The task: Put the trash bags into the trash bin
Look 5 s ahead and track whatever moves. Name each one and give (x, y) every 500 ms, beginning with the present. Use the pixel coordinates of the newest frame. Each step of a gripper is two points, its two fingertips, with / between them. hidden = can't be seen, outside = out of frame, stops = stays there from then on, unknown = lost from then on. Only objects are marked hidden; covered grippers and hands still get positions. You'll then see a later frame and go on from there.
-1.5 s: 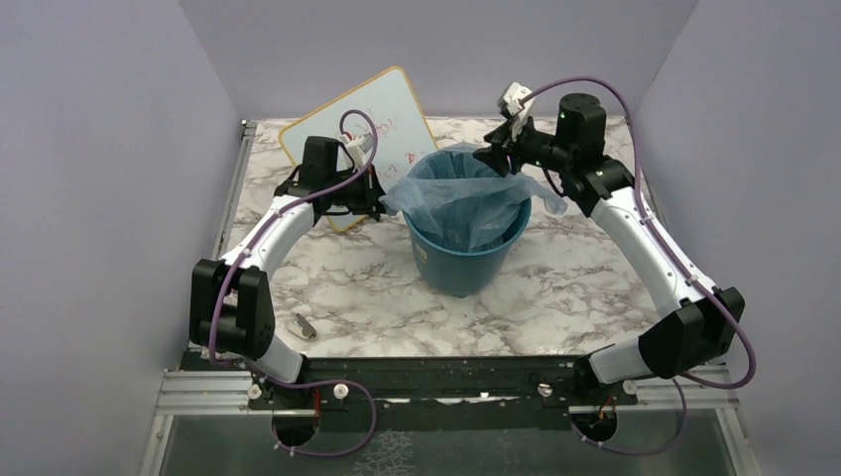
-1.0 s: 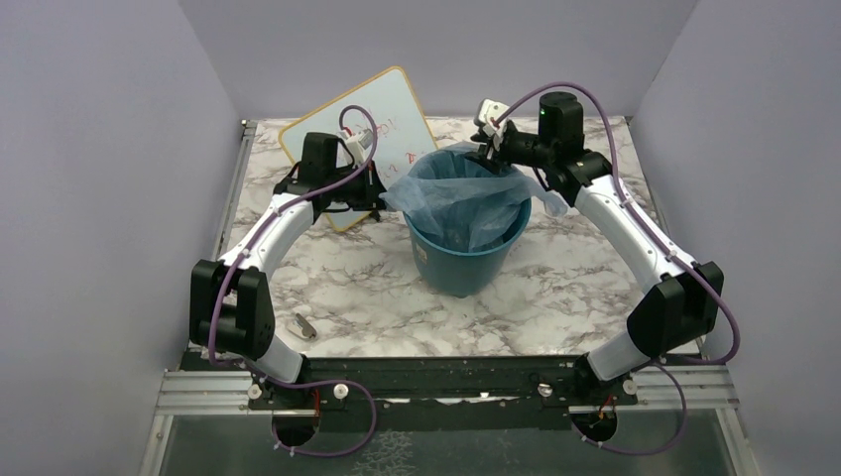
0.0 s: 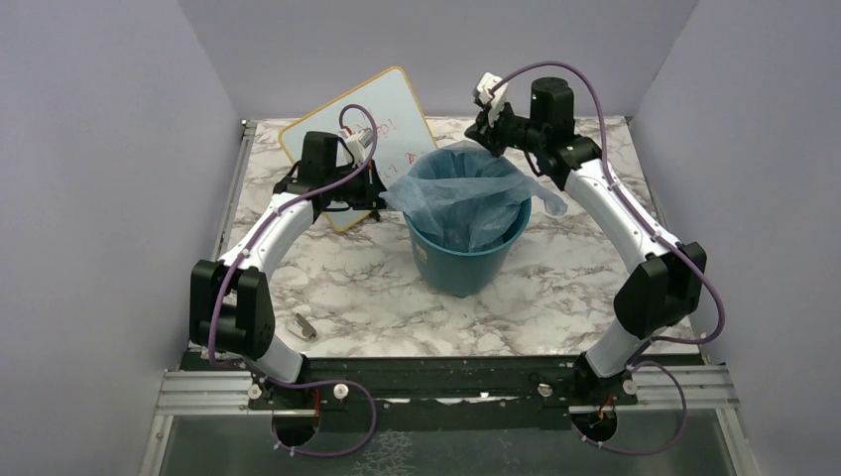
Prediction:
robot's right gripper: (464, 133)/(464, 133) (472, 139)/(478, 127) (465, 158)/(469, 145) (463, 155)/(465, 149) (463, 142)/(463, 142) (466, 134)/(466, 134) (471, 135)/(486, 119) (483, 132)/(504, 110) (457, 188)/(463, 170) (462, 198)/(462, 198) (474, 229)/(474, 229)

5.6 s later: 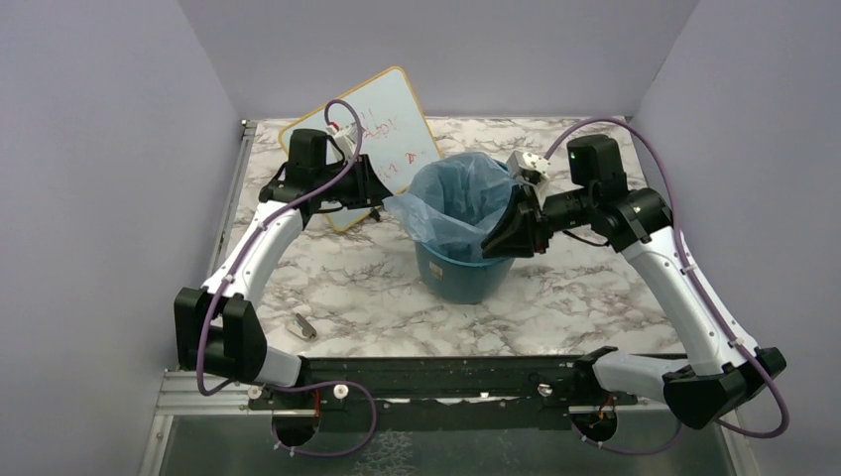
robot's left gripper: (390, 199)/(395, 198) (363, 199)/(384, 194) (351, 208)/(374, 200) (351, 209)/(374, 201) (349, 206)/(373, 195) (368, 239)/(386, 226) (382, 245)/(391, 231) (395, 244)/(400, 235) (400, 236)/(401, 234) stops
robot's right gripper: (482, 252)/(481, 246) (479, 243)/(479, 227) (419, 205)/(426, 194) (423, 205)/(423, 205) (425, 263)/(425, 263) (431, 279)/(431, 279) (432, 280)/(432, 280) (433, 279)/(433, 279) (455, 229)/(479, 201) (568, 160)/(609, 171) (519, 167)/(537, 171)

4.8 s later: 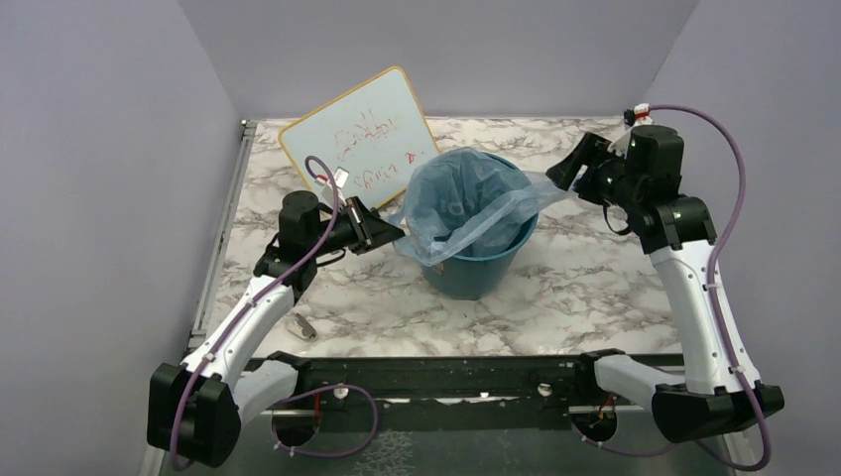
robot's right gripper: (550, 171)/(574, 180) (506, 189)/(527, 195) (504, 205)/(523, 213) (498, 203)/(509, 210) (508, 216)/(508, 216) (518, 255)/(518, 255) (522, 281)/(530, 283) (570, 225)/(590, 235) (521, 211)/(534, 220) (514, 212)/(522, 220) (518, 221)/(518, 221)

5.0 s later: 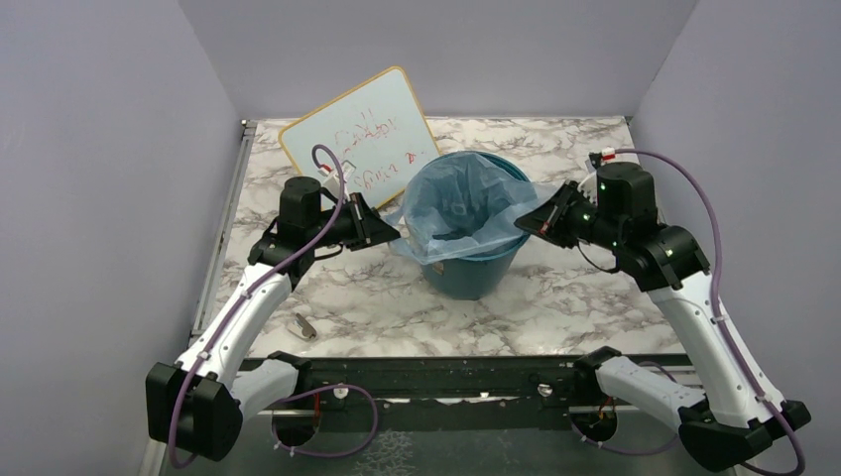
translucent blue trash bag: (467, 209) (468, 220) (470, 234) (474, 235) (474, 235) (477, 235) (478, 234) (475, 212) (475, 205) stops
robot's left gripper: (399, 233)/(400, 233) (398, 233)/(399, 233) (398, 236)/(398, 236) (397, 233)/(398, 232) (398, 228)/(398, 227) (398, 226)/(399, 226) (398, 223)/(399, 223) (394, 206)/(394, 206) (395, 194)/(395, 194) (400, 188)/(400, 188) (402, 200)/(402, 200)
robot's right gripper: (518, 222)/(518, 222) (520, 270)/(520, 270) (522, 265)/(535, 270) (571, 213)/(591, 210) (479, 204)/(489, 187) (478, 209)/(484, 190) (476, 200)/(476, 199) (490, 154)/(490, 154) (503, 143)/(503, 143) (504, 148)/(505, 148) (515, 160)/(532, 158)

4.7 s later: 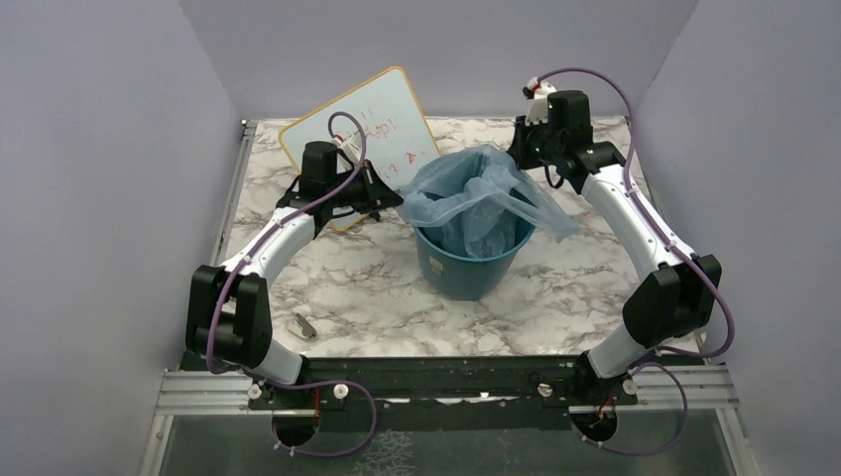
robot's left gripper: (402, 199)/(402, 199) (403, 200)/(403, 200) (404, 201)/(404, 201) (402, 207)/(402, 207) (401, 211)/(401, 211) (399, 216)/(399, 216) (399, 217)/(399, 217) (399, 218)/(399, 218) stops
robot's right gripper: (507, 155)/(509, 155) (525, 144)/(549, 142) (557, 142)/(594, 146) (541, 202)/(576, 205) (595, 164)/(634, 175) (533, 225)/(558, 213) (525, 216)/(539, 199) (515, 214)/(523, 197) (507, 215)/(507, 215) (510, 271)/(510, 271) (508, 289)/(508, 289)

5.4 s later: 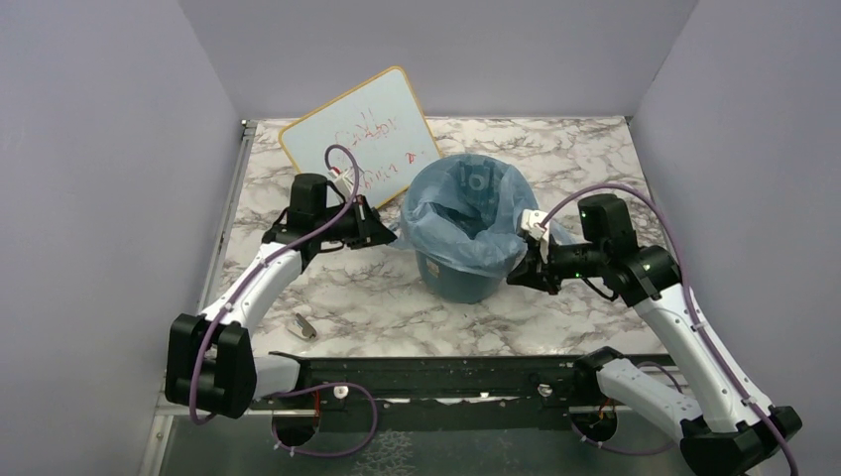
robot's left gripper: (397, 237)/(397, 237) (397, 238)/(397, 238) (396, 238)/(396, 238) (396, 238)/(396, 238) (395, 237)/(395, 237) (395, 236)/(395, 236) (399, 236)/(399, 236) (396, 251)/(397, 250) (382, 239)/(396, 233) (368, 241)/(388, 233) (372, 242)/(390, 233)
robot's right gripper: (507, 278)/(507, 278) (517, 262)/(520, 257) (535, 226)/(561, 208) (566, 206)/(602, 214) (570, 219)/(598, 231) (543, 227)/(566, 239) (524, 221)/(544, 235) (552, 208)/(580, 225) (534, 221)/(558, 235) (523, 245)/(530, 250) (543, 228)/(563, 242)

